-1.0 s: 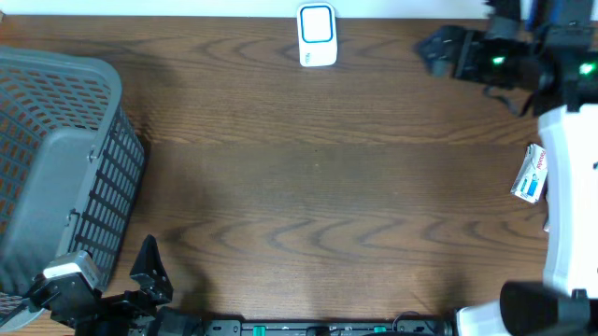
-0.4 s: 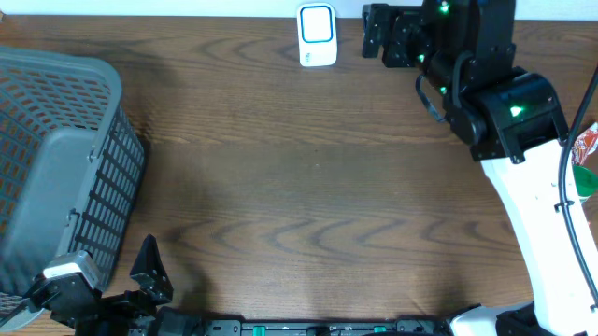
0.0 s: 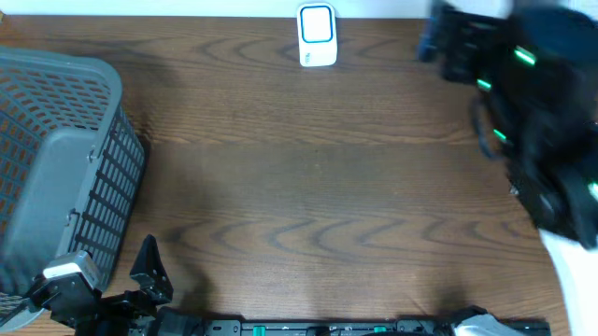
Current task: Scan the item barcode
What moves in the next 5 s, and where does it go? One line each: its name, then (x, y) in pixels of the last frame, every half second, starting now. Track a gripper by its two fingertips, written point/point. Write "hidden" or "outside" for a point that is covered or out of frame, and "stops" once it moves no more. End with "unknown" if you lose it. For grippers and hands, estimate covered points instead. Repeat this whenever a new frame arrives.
robot's left gripper: (91, 252)/(149, 238) (91, 252)/(149, 238) (91, 252)/(149, 238) (91, 252)/(149, 238) (91, 252)/(149, 238) (91, 252)/(149, 238) (91, 252)/(149, 238) (91, 252)/(149, 238) (87, 254)/(145, 238) (71, 281)/(126, 249) (59, 269)/(108, 234)
robot's right gripper: (444, 4)/(514, 17) (511, 84)/(575, 104) (515, 144)/(567, 160) (520, 175)/(563, 189) (505, 175)/(542, 194) (487, 183)/(523, 206) stops

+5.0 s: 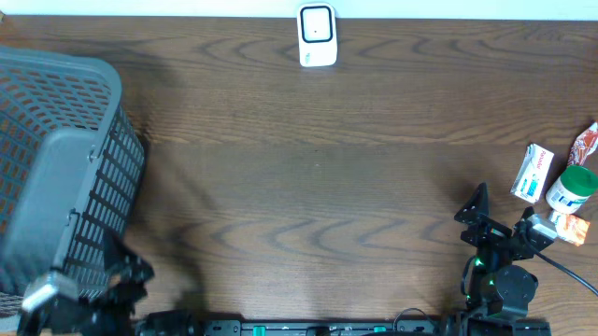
robot's left gripper: (60, 263)/(108, 228) (106, 207)/(148, 183) (118, 208)/(161, 187) (146, 191)/(193, 185) (151, 194)/(200, 190) stops
robot's right gripper: (483, 184)/(525, 205) (483, 184)/(525, 205) (483, 184)/(525, 205) (483, 184)/(525, 205) (483, 184)/(525, 205) (483, 184)/(525, 205) (483, 184)/(525, 205) (465, 186)/(515, 198) (460, 187)/(509, 196) stops

